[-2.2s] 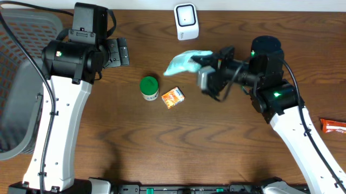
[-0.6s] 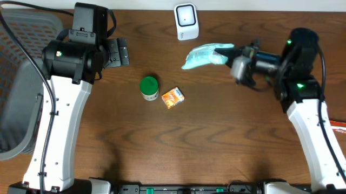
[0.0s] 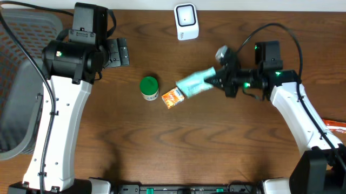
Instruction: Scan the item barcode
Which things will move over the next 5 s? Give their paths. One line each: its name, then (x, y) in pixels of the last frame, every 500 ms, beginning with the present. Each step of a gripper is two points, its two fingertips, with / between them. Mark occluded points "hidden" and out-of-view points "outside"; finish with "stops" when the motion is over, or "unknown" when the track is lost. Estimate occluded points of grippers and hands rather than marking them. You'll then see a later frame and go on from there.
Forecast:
teal wipes packet: (196, 82) (213, 100) (220, 100) (224, 100) (226, 100) (229, 98) (229, 98) (224, 94) (216, 88) (209, 78) (208, 57)
robot's right gripper: (206, 83)/(206, 83) (221, 94)/(222, 92) (210, 86)/(225, 70) (198, 89)/(204, 87) (216, 114)/(216, 114) (208, 103)/(227, 99) (226, 98)/(244, 92) (230, 102)/(230, 102) (212, 97)/(212, 97) (207, 85)/(207, 85) (206, 67)/(206, 68)

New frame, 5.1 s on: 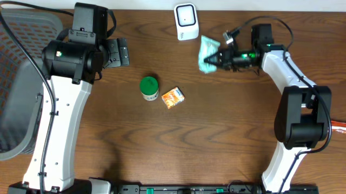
teal wipes packet: (208, 54) (191, 36) (190, 22) (184, 25) (195, 22) (253, 47) (315, 94) (327, 110) (332, 116) stops
red snack bar: (335, 127) (335, 127) (335, 127) (335, 127) (335, 127) (335, 127) hidden hidden hidden hidden (340, 138)
robot's right gripper: (205, 61)/(205, 61) (188, 35)/(188, 35) (187, 30)/(187, 30) (183, 30)/(183, 31) (176, 26)/(176, 27) (271, 45)/(272, 45) (319, 93)/(320, 93) (315, 92)/(337, 109) (232, 64)/(257, 68) (177, 82)/(198, 73) (162, 102)/(181, 91)

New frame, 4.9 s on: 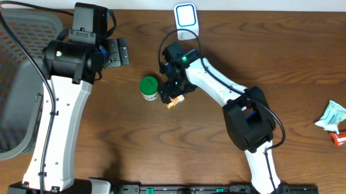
small orange packet: (173, 98) (175, 98) (182, 100) (192, 101) (194, 102) (190, 82) (196, 54) hidden (184, 8) (183, 10) hidden
robot's right gripper: (163, 101)/(183, 90) (163, 103)/(181, 93) (174, 102)/(186, 98) (184, 101)/(196, 102) (185, 107)/(197, 109) (183, 82)/(192, 83) (196, 30)/(203, 31) outside (181, 7)/(188, 5) (178, 11)/(185, 9) (186, 31)/(192, 30)

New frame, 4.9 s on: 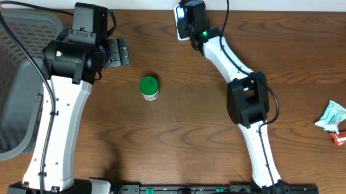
small orange packet: hidden (208, 56) (261, 73) (293, 88) (310, 98) (317, 101) stops
robot's left gripper: (86, 55)/(119, 51) (86, 55)/(119, 51) (86, 55)/(119, 51) (86, 55)/(119, 51) (86, 55)/(119, 51) (86, 55)/(119, 51) (86, 54)/(119, 49) (81, 55)/(115, 50) (31, 90)/(76, 79) (33, 109)/(76, 96) (34, 112)/(77, 99)
robot's right gripper: (183, 23)/(189, 21) (209, 58)/(216, 56) (261, 73)/(270, 73) (289, 92)/(297, 93) (308, 97)/(334, 106) (295, 50)/(317, 65) (210, 43)/(230, 54) (155, 59)/(179, 62) (141, 66)/(166, 70) (141, 73)/(165, 79) (136, 84)/(160, 89)

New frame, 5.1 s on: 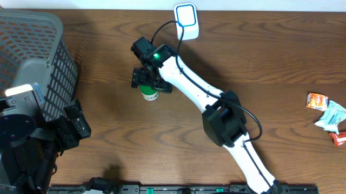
white jar with green lid: (149, 88) (149, 88) (154, 88) (192, 82) (206, 78) (210, 77) (210, 77) (210, 77) (210, 77) (209, 76) (206, 72)
robot's right gripper: (137, 86)/(161, 91) (138, 89)/(161, 92) (147, 89)/(161, 91) (184, 85)/(198, 88) (202, 78)/(217, 80) (200, 80)/(220, 81) (201, 77)/(222, 77) (201, 79)/(221, 78) (199, 80)/(217, 79) (199, 78)/(213, 77) (196, 67)/(210, 66)

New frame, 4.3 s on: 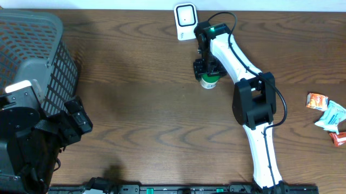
white jar with green lid: (210, 77) (207, 73) (204, 70) (203, 68) (203, 68) (203, 68) (204, 71) (205, 82) (199, 87) (196, 86) (203, 51)
robot's right gripper: (199, 80)/(215, 78) (197, 72)/(211, 71) (195, 69)/(212, 68) (195, 71)/(215, 72) (193, 66)/(214, 69) (193, 69)/(212, 72) (195, 71)/(210, 73) (197, 83)/(212, 85) (188, 89)/(203, 93) (185, 89)/(199, 92) (193, 50)/(209, 51)

